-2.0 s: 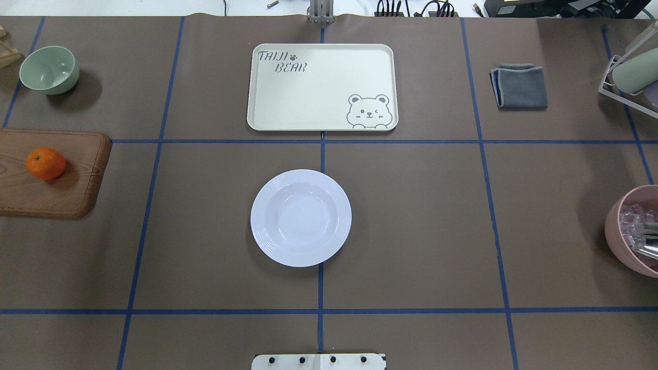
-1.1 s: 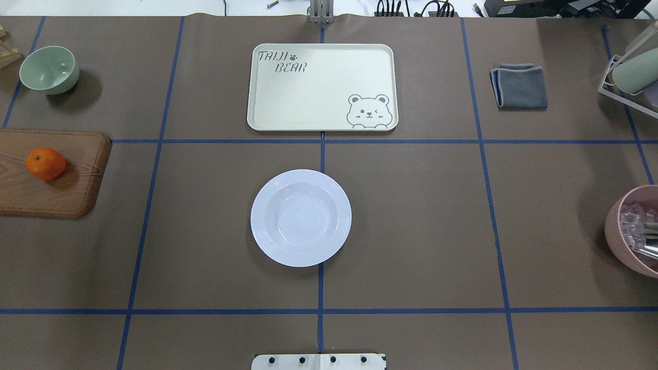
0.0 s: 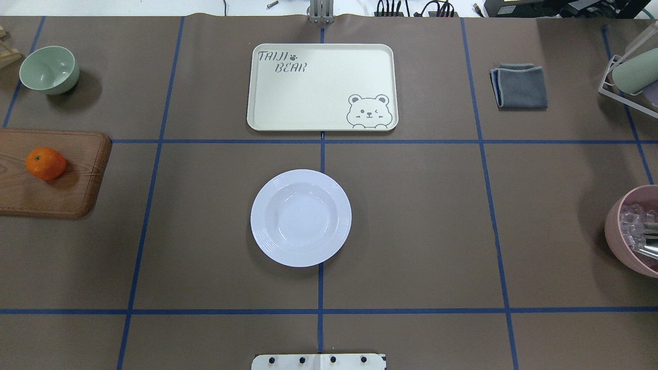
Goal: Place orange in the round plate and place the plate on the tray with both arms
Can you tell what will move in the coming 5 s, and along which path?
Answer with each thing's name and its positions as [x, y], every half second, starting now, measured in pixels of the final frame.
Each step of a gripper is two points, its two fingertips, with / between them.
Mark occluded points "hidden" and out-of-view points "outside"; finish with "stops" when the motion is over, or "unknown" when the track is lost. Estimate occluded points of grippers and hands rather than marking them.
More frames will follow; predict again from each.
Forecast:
orange: [46, 163] [46, 163] [46, 163] [47, 163] [47, 164] [47, 164] [47, 164] [47, 164] [57, 153] [115, 132] [249, 133]
robot's left gripper: outside outside/[27, 138] outside/[41, 152] [9, 154]/[48, 157] [22, 155]/[59, 157] [20, 156]/[58, 158] [25, 161]/[62, 164] [29, 163]/[65, 166] [43, 153]/[72, 156] [110, 109]/[142, 106] [236, 135]/[268, 127]

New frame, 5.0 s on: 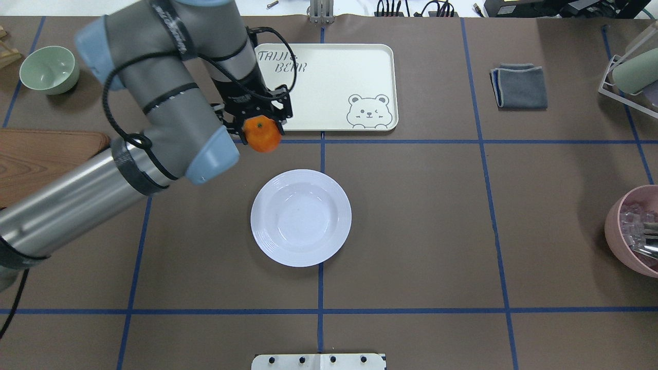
orange: [262, 134] [294, 181] [296, 201] [297, 215] stops
robot's left gripper: [243, 140]/[276, 132] [282, 187]/[312, 181] [282, 205]/[312, 200] [278, 220]/[309, 216] [252, 188]/[294, 180] [177, 114]/[221, 111] [75, 67]/[121, 71] [23, 54]/[71, 58] [11, 55]/[58, 58] [3, 54]/[51, 56] [2, 56]/[49, 58]
robot's right gripper: outside outside outside outside outside [607, 111]/[644, 118] [471, 127]/[507, 135] [387, 168]/[421, 175] [353, 177]/[384, 187] [333, 191]/[363, 201] [328, 206]/[357, 215]

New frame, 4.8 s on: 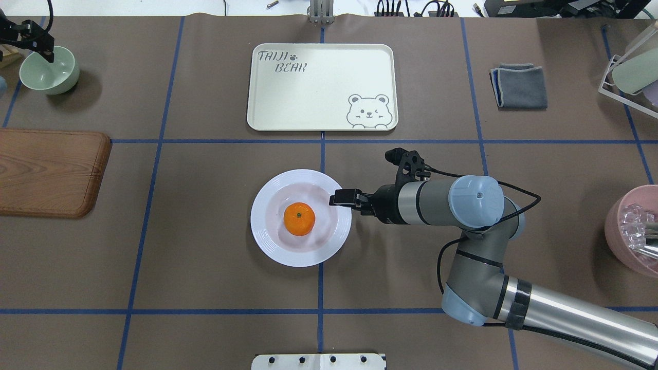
orange: [299, 219] [299, 219] [299, 219] [295, 219] [294, 219] [293, 219] [288, 218] [281, 216] [258, 209] [242, 190] [263, 130]
white round plate: [301, 218] [301, 218] [301, 218] [297, 218] [296, 218] [295, 218] [288, 218] [278, 216] [265, 212] [256, 196] [277, 137]
robot's right gripper: [330, 201]/[359, 210] [322, 208]/[352, 218] [317, 211]/[347, 221] [308, 209]/[338, 220] [309, 210]/[339, 221] [303, 210]/[333, 220] [298, 210]/[327, 221] [293, 208]/[311, 217] [294, 210]/[298, 212] [284, 200]/[288, 202] [306, 133]/[309, 136]

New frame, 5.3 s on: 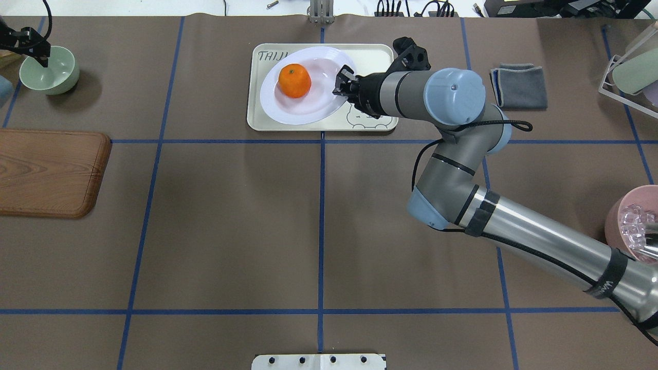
orange: [294, 80] [314, 58] [309, 62] [306, 71] [313, 75] stops
white round plate: [306, 85] [325, 62] [320, 65] [317, 75] [324, 81] [330, 82] stops
robot's left gripper: outside/[44, 62] outside/[42, 65] outside/[39, 65] outside/[37, 64] outside/[37, 64] outside/[38, 64] outside/[38, 62] outside/[38, 65] outside/[35, 81] outside/[4, 97] outside
robot's right gripper: [336, 89]/[339, 92] [351, 65]/[353, 68] [342, 70]/[345, 72] [335, 85]/[338, 88] [352, 84]/[362, 94] [369, 64]/[397, 84] [445, 57]/[481, 64] [577, 66]/[617, 62] outside outside outside

